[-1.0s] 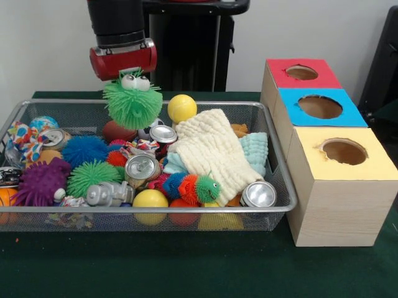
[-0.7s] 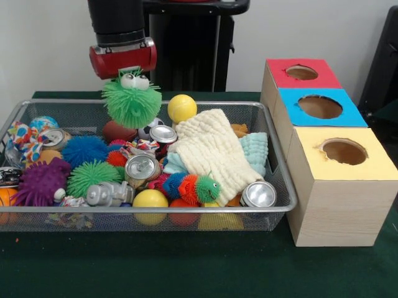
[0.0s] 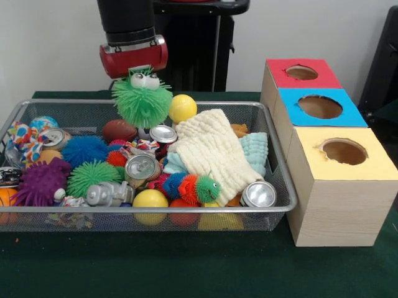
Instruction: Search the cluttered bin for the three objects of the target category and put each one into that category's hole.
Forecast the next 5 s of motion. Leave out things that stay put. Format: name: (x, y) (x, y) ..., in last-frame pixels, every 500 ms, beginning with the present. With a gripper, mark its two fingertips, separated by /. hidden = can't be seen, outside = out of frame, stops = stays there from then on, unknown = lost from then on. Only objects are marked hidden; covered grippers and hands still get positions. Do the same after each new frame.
green spiky ball with eyes: (142, 99) (165, 172) (147, 181) stops
gripper: (142, 112)/(142, 112) (164, 109)/(141, 115) (163, 109)/(141, 115) (153, 113)/(130, 118) (106, 121)/(81, 123) (72, 126)/(45, 126) (45, 136)/(17, 135) (17, 146)/outside (1, 156)/outside (8, 162)/outside (17, 163)/outside

